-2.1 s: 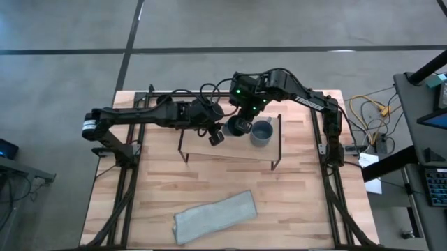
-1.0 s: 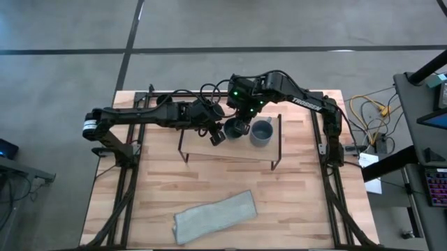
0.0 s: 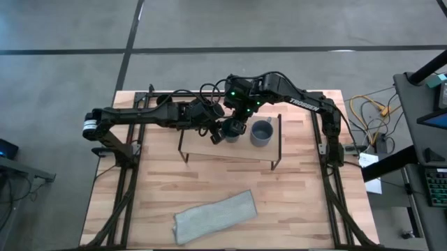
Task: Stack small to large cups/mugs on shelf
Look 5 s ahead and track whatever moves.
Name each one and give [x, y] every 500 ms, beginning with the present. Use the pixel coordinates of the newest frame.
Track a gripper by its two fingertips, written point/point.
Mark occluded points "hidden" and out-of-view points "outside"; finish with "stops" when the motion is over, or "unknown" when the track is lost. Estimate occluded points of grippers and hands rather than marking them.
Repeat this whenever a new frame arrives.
tall dark grey cup: [166, 107] hidden hidden [166, 107] [166, 107] [166, 107] [166, 107] [166, 107] [163, 96] [163, 89] [176, 96]
robot's left gripper: [222, 116]/[224, 120] [218, 114]/[220, 118] [182, 100]/[185, 105] [165, 97]/[168, 100] [169, 99]/[172, 102] [169, 100]/[172, 102] [172, 100]/[175, 103] [171, 105]/[174, 107] [167, 106]/[167, 106] [158, 104]/[158, 104] [169, 96]/[169, 96]
robot's right gripper: [233, 119]/[233, 119] [234, 117]/[234, 117] [243, 117]/[243, 116] [246, 117]/[246, 117] [250, 120]/[251, 119] stops

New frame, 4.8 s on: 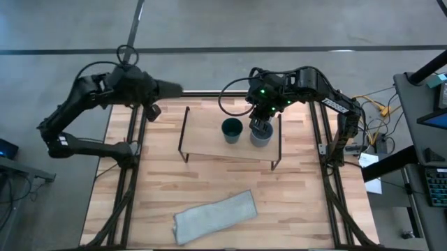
tall dark grey cup: [166, 89] [193, 105] [200, 126] stops
robot's left gripper: [161, 96]/[161, 96] [182, 110]/[182, 110] [190, 132]/[190, 132] [192, 133]/[192, 133] [196, 133]/[196, 133] [196, 133]/[196, 133] [200, 133]/[200, 133] [202, 133]/[202, 133] [203, 133]/[203, 133] [205, 131]/[204, 134] [206, 130]/[205, 133]
robot's right gripper: [250, 117]/[250, 116] [250, 117]/[250, 116] [243, 118]/[244, 117] [223, 125]/[224, 124] [215, 128]/[215, 128] [211, 126]/[211, 125] [212, 127]/[212, 126] stops

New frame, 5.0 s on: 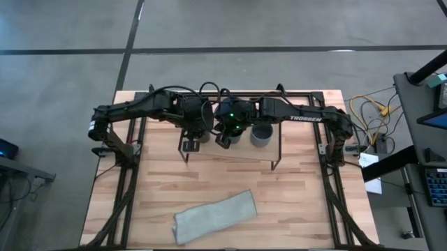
robot's left gripper: [206, 130]/[205, 133] [206, 129]/[206, 132] [207, 126]/[206, 129] [199, 119]/[199, 123] [173, 117]/[174, 120] [167, 120]/[168, 122] [162, 123]/[161, 126] [159, 130]/[158, 133] [155, 130]/[154, 133] [159, 132]/[159, 135] [168, 138]/[168, 140]
robot's right gripper: [215, 128]/[215, 128] [215, 128]/[215, 128] [214, 121]/[214, 120] [232, 122]/[232, 121] [256, 126]/[256, 125] [263, 131]/[263, 131] [278, 134]/[277, 133] [284, 140]/[284, 139] [294, 139]/[294, 138] stops

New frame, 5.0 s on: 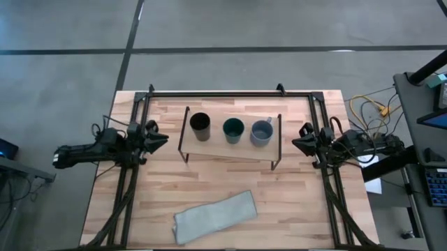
robot's right gripper: [293, 142]/[292, 141] [290, 143]/[290, 143] [287, 146]/[287, 145] [285, 148]/[285, 147] stops

